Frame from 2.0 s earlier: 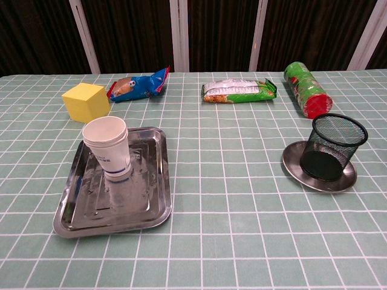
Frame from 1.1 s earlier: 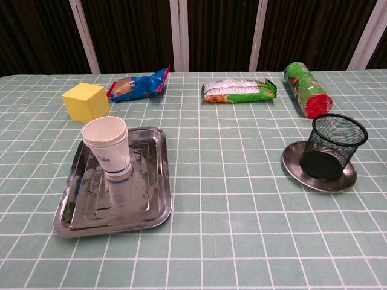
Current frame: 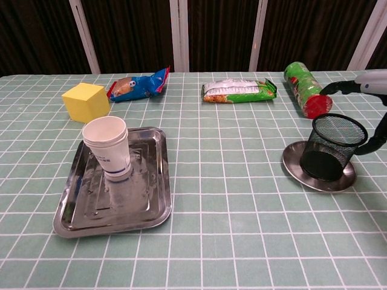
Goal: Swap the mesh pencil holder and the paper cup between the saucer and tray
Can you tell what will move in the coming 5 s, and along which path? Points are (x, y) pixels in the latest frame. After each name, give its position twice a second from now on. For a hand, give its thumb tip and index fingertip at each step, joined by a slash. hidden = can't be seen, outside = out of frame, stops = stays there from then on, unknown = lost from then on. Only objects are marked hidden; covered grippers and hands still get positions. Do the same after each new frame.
black mesh pencil holder: (332, 147) (318, 140) (278, 113) (242, 125) (238, 131) stops
white paper cup: (109, 146) (109, 146) (109, 146) (109, 146) (109, 146) (109, 146) (109, 146) (109, 146) (109, 146) (112, 142) (143, 126)
left robot hand: outside outside outside outside outside outside (28, 140)/(72, 86) (90, 155)/(126, 100) (104, 158)/(135, 118) (116, 148)/(136, 126) (146, 131)/(167, 107)
right robot hand: (355, 153)/(320, 93) (335, 146)/(310, 107) (294, 120)/(272, 82) (252, 130)/(236, 98) (263, 134)/(233, 81) (386, 112)/(369, 55) outside outside outside outside outside

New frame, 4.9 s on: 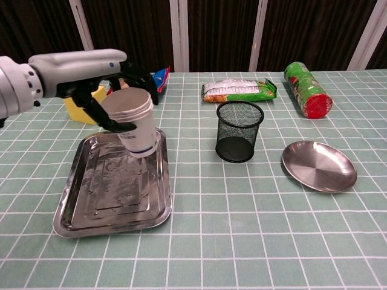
black mesh pencil holder: (238, 131) (238, 131) (238, 131) (238, 131) (238, 131) (238, 131) (238, 132) (232, 123) (179, 104) (117, 126) (103, 154)
white paper cup: (132, 122) (212, 152) (230, 165) (237, 170) stops
left robot hand: (135, 127)/(157, 103) (218, 159)/(236, 134) (238, 183)/(266, 142) (265, 170)/(299, 113) (254, 124)/(275, 76) (247, 129)/(263, 87) (245, 135)/(261, 103) (241, 126)/(255, 99) (187, 105)/(202, 74) (119, 127)/(140, 97) (103, 157)/(136, 118)

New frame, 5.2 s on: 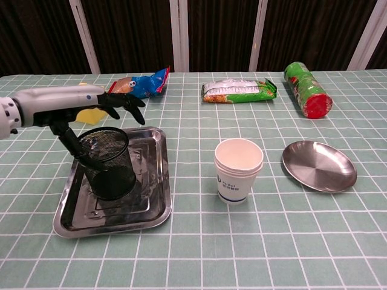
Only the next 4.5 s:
white paper cup: (237, 170) (237, 170) (237, 170) (237, 171) (238, 173) (254, 156) (293, 133) (325, 139) (329, 143) (330, 143)
left robot hand: (106, 169)/(144, 123) (75, 137)/(113, 77) outside outside outside outside outside outside outside outside
right robot hand: outside outside (362, 177)/(306, 95) (263, 191)/(214, 119) (238, 190)/(200, 135) (248, 168)/(224, 128) (286, 141)/(266, 107) (320, 148)/(293, 113) (360, 132)/(325, 74) outside

